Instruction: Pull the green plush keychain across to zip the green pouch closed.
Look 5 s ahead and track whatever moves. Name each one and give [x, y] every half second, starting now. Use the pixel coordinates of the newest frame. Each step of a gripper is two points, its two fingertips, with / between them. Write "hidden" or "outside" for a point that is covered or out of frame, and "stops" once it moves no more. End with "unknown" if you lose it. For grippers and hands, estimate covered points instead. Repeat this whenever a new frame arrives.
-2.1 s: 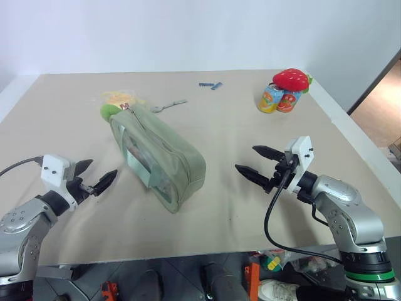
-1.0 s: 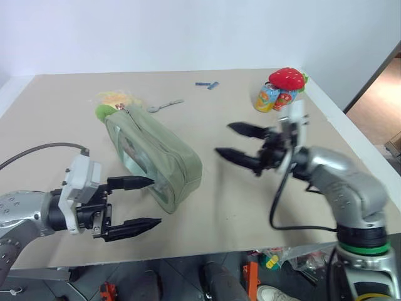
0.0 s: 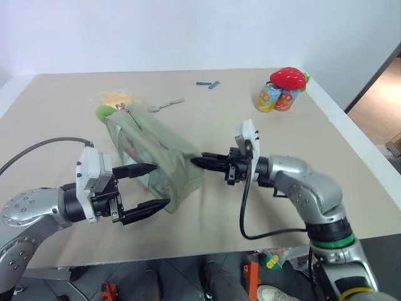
green pouch: [155, 156] [182, 147] [182, 147] [182, 147] [183, 149] [188, 156] [190, 157] stops
green plush keychain: [107, 115] [127, 122] [127, 122] [127, 122] [127, 128] [129, 150] [132, 152] [133, 153] [134, 154] [134, 152] [139, 139]
left gripper: [158, 167]/[170, 200] [161, 161]/[177, 192] [165, 162]/[180, 195] [170, 163]/[183, 196] [170, 163]/[183, 196] [169, 164]/[182, 196] [149, 155]/[166, 181] [129, 148]/[147, 169] [118, 147]/[135, 165] [117, 143]/[135, 158] [138, 139]/[140, 142]
right gripper: [197, 154]/[190, 161] [232, 134]/[227, 145] [244, 112]/[232, 139] [223, 145]/[207, 167] [225, 152]/[217, 156] [240, 150]/[232, 158] [245, 150]/[237, 157] stops

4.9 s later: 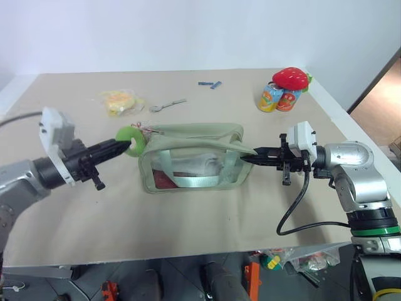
green plush keychain: [131, 141] [171, 129] [166, 128] [142, 132] [136, 139] [136, 139] [137, 138] [141, 134] [168, 120] [184, 135] [182, 132]
left gripper: [130, 141]/[132, 144] [174, 131]/[175, 134] [175, 134]/[182, 145] [145, 142]/[156, 167] [133, 159]/[145, 181] [108, 134]/[130, 147] [124, 130]/[137, 140] [137, 130]/[139, 132] [164, 111]/[166, 114] [179, 128]/[183, 133] [169, 137]/[172, 140]

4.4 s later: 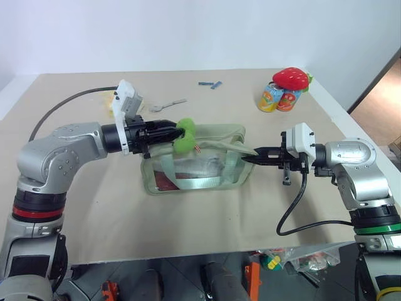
green pouch: [194, 159] [195, 158] [196, 156] [197, 156] [207, 155] [210, 155] [211, 154] [216, 152] stops
green plush keychain: [185, 136] [183, 132] [180, 128] [179, 125] [187, 124] [189, 124] [194, 114] [229, 101] [278, 123] [282, 141] [274, 157]
left gripper: [181, 127]/[185, 131] [171, 135]/[174, 139] [160, 144]/[163, 147] [152, 150]/[155, 153] [162, 150]/[165, 152] [166, 149]/[168, 152] [167, 148]/[169, 150] [169, 146]/[172, 149] [169, 146]/[172, 148] [161, 141]/[168, 148] [151, 135]/[164, 149]
right gripper: [248, 150]/[241, 158] [249, 148]/[242, 161] [251, 146]/[243, 165] [249, 142]/[245, 171] [211, 117]/[206, 146] [195, 117]/[190, 134] [203, 113]/[199, 122] [238, 98]/[233, 107] [286, 120]/[282, 127] [299, 121]/[291, 132] [303, 114]/[291, 132]

